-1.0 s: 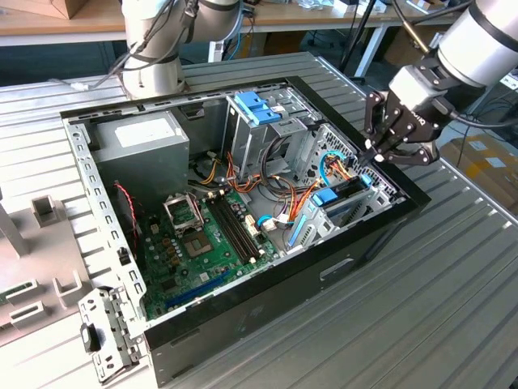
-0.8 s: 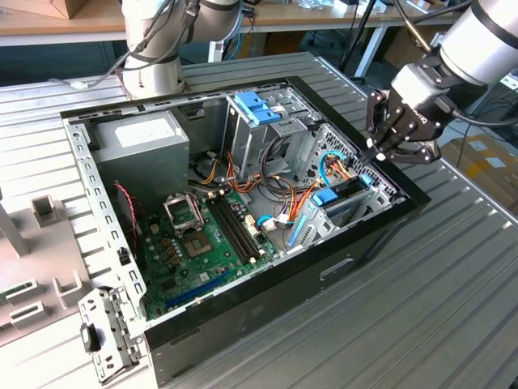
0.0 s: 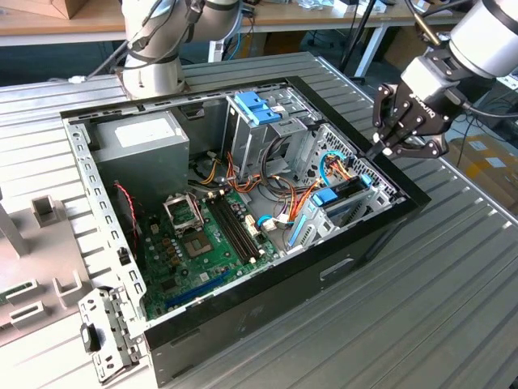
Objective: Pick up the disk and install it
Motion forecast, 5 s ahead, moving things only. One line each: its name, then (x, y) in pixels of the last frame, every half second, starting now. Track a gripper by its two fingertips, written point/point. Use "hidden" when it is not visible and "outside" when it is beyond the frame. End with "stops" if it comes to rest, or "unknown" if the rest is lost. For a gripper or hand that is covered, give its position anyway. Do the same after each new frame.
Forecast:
black two-finger gripper: (366, 155)/(370, 160) (366, 155)/(370, 159) (365, 154)/(369, 159) (365, 154)/(369, 159) (365, 154)/(369, 159) (363, 153)/(367, 158) (361, 152)/(365, 157) (359, 149)/(368, 160) (358, 147)/(371, 163) stops

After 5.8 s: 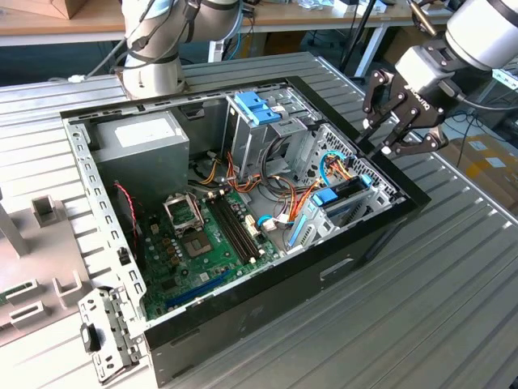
black two-finger gripper: (355, 142)/(367, 158) (352, 143)/(365, 159) (351, 143)/(363, 159) (349, 144)/(362, 160) (347, 145)/(360, 162) (345, 147)/(357, 164) (344, 148)/(356, 165) stops

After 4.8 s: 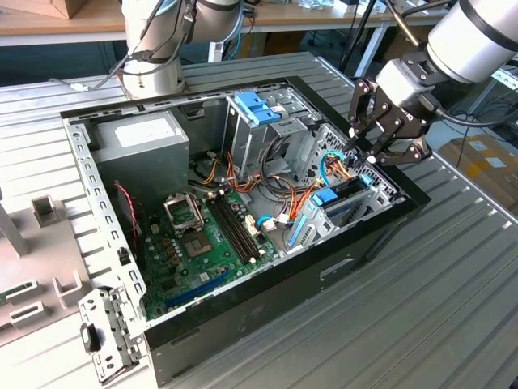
black two-finger gripper: (342, 150)/(354, 167) (343, 152)/(353, 166) (343, 154)/(351, 166) (343, 155)/(350, 165) (344, 157)/(349, 165) (345, 159)/(349, 166) (346, 161)/(350, 167) stops

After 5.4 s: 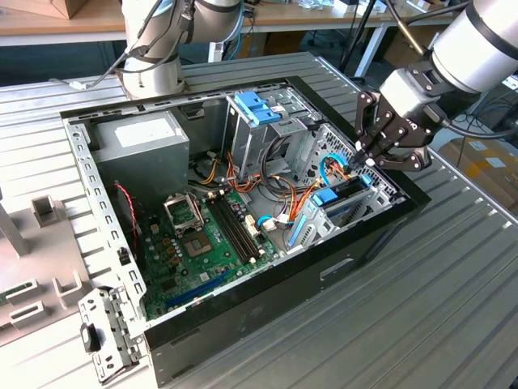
black two-finger gripper: (346, 165)/(351, 171) (345, 162)/(352, 171) (344, 159)/(352, 171) (342, 157)/(350, 169) (341, 156)/(349, 168) (341, 156)/(349, 168) (341, 156)/(349, 168) (341, 156)/(349, 168) (339, 159)/(347, 170) (338, 162)/(346, 173) (338, 164)/(344, 172)

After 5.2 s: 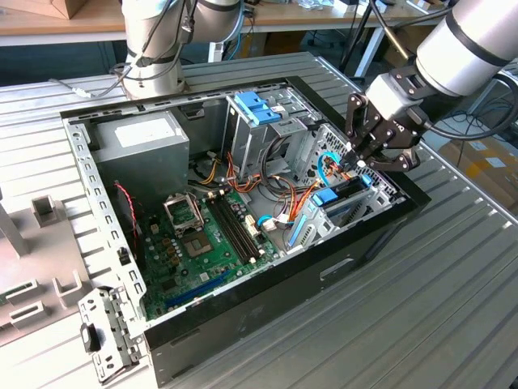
black two-finger gripper: (338, 165)/(343, 171) (339, 165)/(344, 172) (339, 170)/(344, 177) (340, 179)/(345, 186) stops

